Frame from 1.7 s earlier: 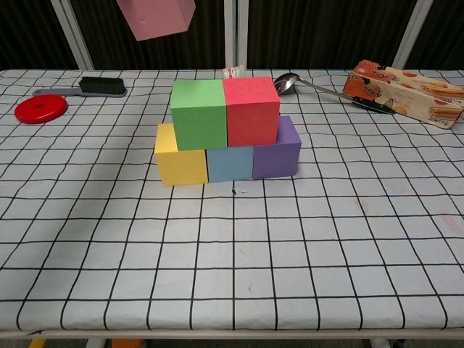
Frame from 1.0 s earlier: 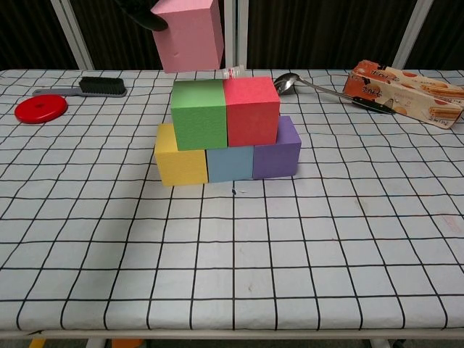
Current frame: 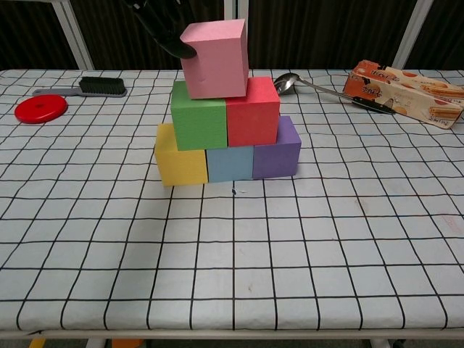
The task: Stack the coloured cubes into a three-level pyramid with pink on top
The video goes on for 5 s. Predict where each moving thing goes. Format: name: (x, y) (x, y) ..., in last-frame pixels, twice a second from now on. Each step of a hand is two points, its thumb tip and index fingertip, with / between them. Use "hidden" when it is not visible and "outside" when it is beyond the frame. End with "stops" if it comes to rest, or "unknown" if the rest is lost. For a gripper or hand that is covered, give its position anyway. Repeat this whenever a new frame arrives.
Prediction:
pink cube: (215, 58) (215, 61) (214, 65) (212, 66) (212, 66) (212, 66) (212, 66) (212, 66) (210, 58) (203, 41) (221, 43)
left robot hand: (195, 54)/(199, 28) (195, 57)/(199, 31) (195, 57)/(200, 28) (154, 51)/(168, 12) outside outside outside outside outside outside outside
right robot hand: outside outside outside outside outside (251, 19)/(254, 0) (236, 42)/(240, 8) (225, 60)/(231, 28) (225, 51)/(232, 25) (222, 33)/(225, 3) (241, 34)/(234, 5)

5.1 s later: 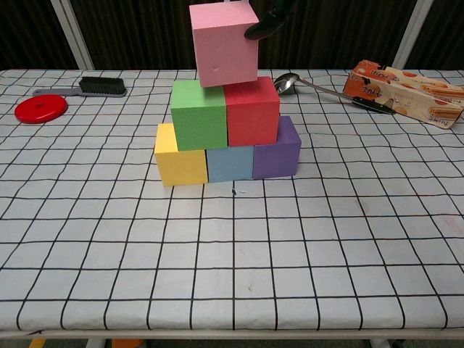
pink cube: (225, 43) (229, 54) (223, 60) (221, 64) stops
right robot hand: (245, 35)/(236, 6) (249, 47)/(239, 18) (242, 52)/(233, 24) (240, 56)/(231, 28) (238, 54)/(231, 25) (236, 59)/(230, 30) (237, 59)/(227, 28) (246, 54)/(235, 14) (282, 32)/(278, 0) (320, 12)/(318, 0) outside

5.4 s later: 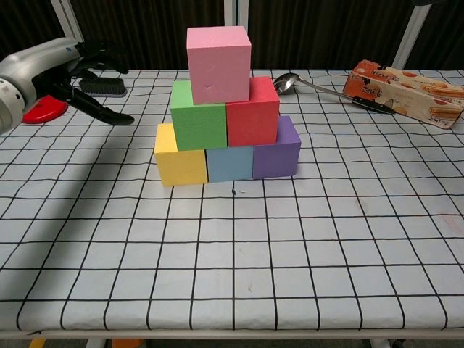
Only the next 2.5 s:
left robot hand: (133, 120)/(128, 72) (152, 120)/(146, 75) (164, 126)/(158, 80) (172, 128)/(166, 82) (167, 126)/(161, 80) (92, 121)/(90, 48)
right robot hand: (413, 1)/(410, 0) (419, 6)/(415, 0) (427, 9)/(424, 0) (435, 11)/(431, 0) (434, 13)/(431, 0) outside

